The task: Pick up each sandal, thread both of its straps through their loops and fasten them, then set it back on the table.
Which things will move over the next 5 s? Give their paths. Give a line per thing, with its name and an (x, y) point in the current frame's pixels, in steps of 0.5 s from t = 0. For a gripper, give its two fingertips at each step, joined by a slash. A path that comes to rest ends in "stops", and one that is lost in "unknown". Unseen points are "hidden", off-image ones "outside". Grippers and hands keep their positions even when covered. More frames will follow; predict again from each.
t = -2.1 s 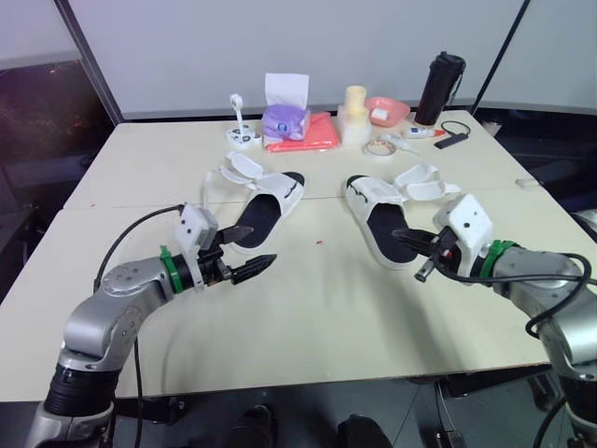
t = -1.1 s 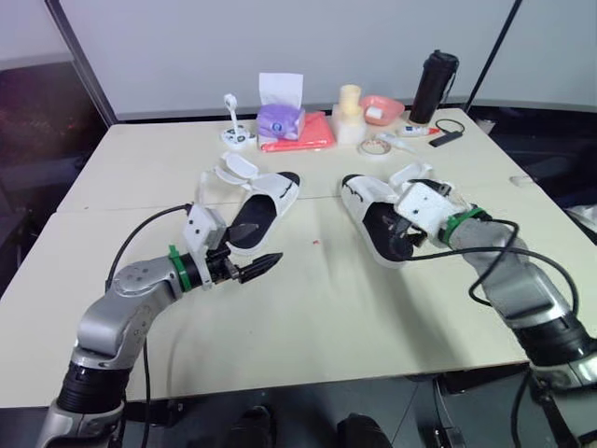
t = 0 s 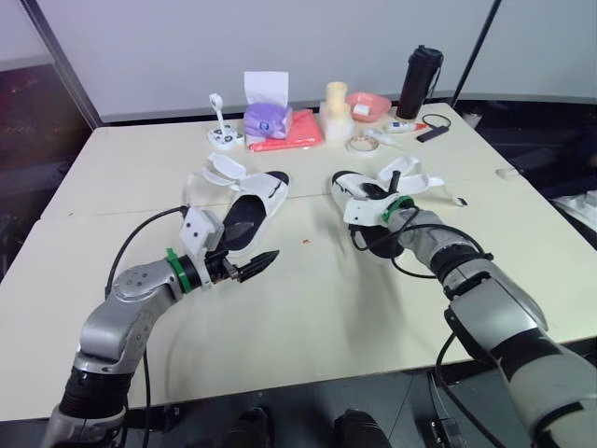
white and black sandal: (371, 213) (361, 240) (352, 258) (342, 273) (343, 274) (345, 274) (350, 275) stops
left gripper: (254, 224)/(280, 251) (258, 219)/(284, 246) (262, 220)/(287, 249) (265, 224)/(290, 255) (280, 249)/(293, 265) (295, 269)/(298, 273) (308, 271)/(310, 276) stops
right gripper: (353, 197)/(362, 185) (336, 225)/(343, 228) (326, 242)/(332, 247) (317, 257)/(324, 260) (344, 249)/(351, 225) (366, 241)/(376, 195) (364, 229)/(387, 195) (342, 215)/(368, 205) (326, 200)/(338, 200) (326, 178)/(332, 183) (326, 171)/(330, 176)

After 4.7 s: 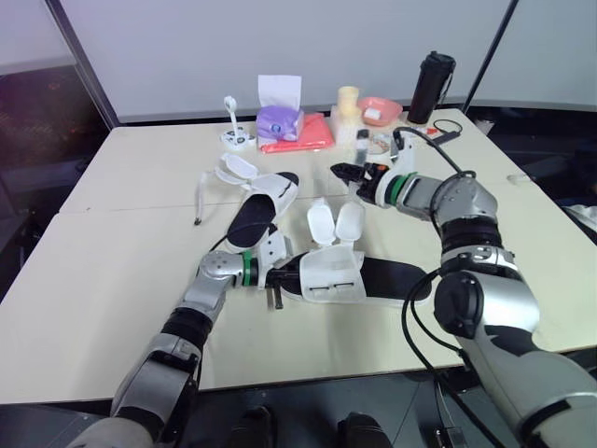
left gripper: (311, 273)/(312, 277) (312, 273)/(313, 277) (313, 273)/(315, 277) (314, 273)/(315, 278) (318, 276)/(318, 281) (322, 279)/(322, 284) stops
right gripper: (330, 168)/(335, 174) (323, 173)/(327, 177) (314, 306)/(316, 277) (343, 354)/(346, 307) (355, 350)/(364, 313) (345, 332)/(358, 306) (323, 326)/(333, 321) (320, 321)/(326, 322) (335, 279)/(340, 280) (344, 246)/(348, 247) (342, 245)/(345, 247)

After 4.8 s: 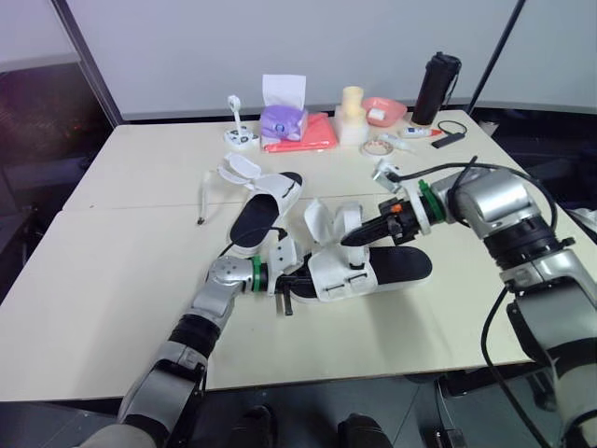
right gripper: (340, 243)/(344, 245) (343, 249)/(347, 250) (339, 251)/(342, 253) (340, 255)/(344, 257) (341, 259)/(345, 260) (341, 276)/(345, 278) (350, 297)/(358, 287) (359, 317)/(371, 295) (364, 332)/(376, 307) (361, 338)/(369, 324) (358, 343)/(362, 341)

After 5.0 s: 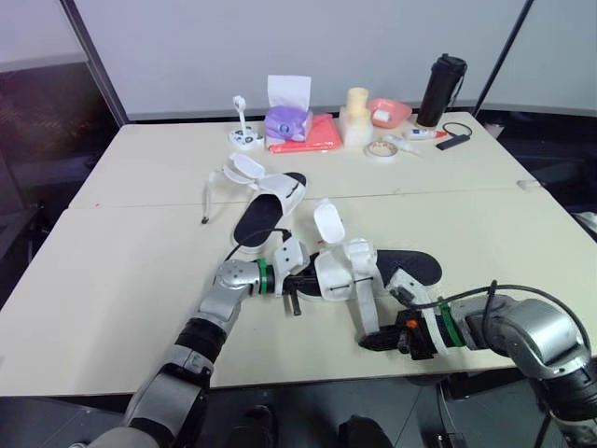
right gripper: (358, 343)/(362, 341) (368, 365)/(370, 361) (359, 333)/(367, 324) (345, 288)/(361, 273) (338, 250)/(362, 239) (346, 227)/(374, 217) (342, 229)/(366, 218) (329, 231)/(348, 224) (316, 234)/(329, 231) (302, 227)/(309, 227) (285, 208)/(290, 210)

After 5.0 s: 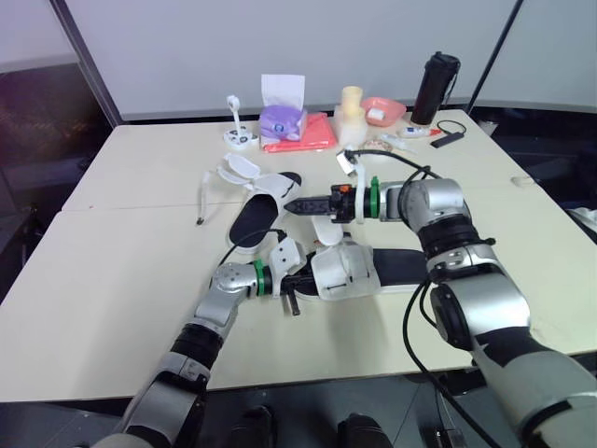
right gripper: (284, 206)/(288, 209) (282, 183)/(282, 179) (296, 196)/(300, 198) (316, 205)/(321, 207) (306, 222)/(312, 224) (288, 225)/(295, 227) (291, 202)/(296, 205) (299, 200)/(304, 203) (308, 246)/(312, 248) (311, 285)/(319, 261) (340, 338)/(342, 302)

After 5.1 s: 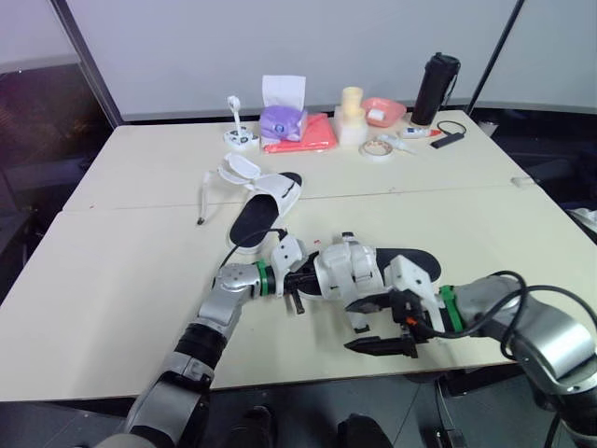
right gripper: (344, 345)/(345, 309) (356, 330)/(367, 304) (339, 314)/(346, 310) (333, 265)/(339, 265) (326, 240)/(331, 242) (322, 248)/(326, 251) (322, 248)/(327, 251) (320, 237)/(324, 240) (319, 251)/(324, 254) (321, 259)/(325, 262) (322, 268)/(326, 270)

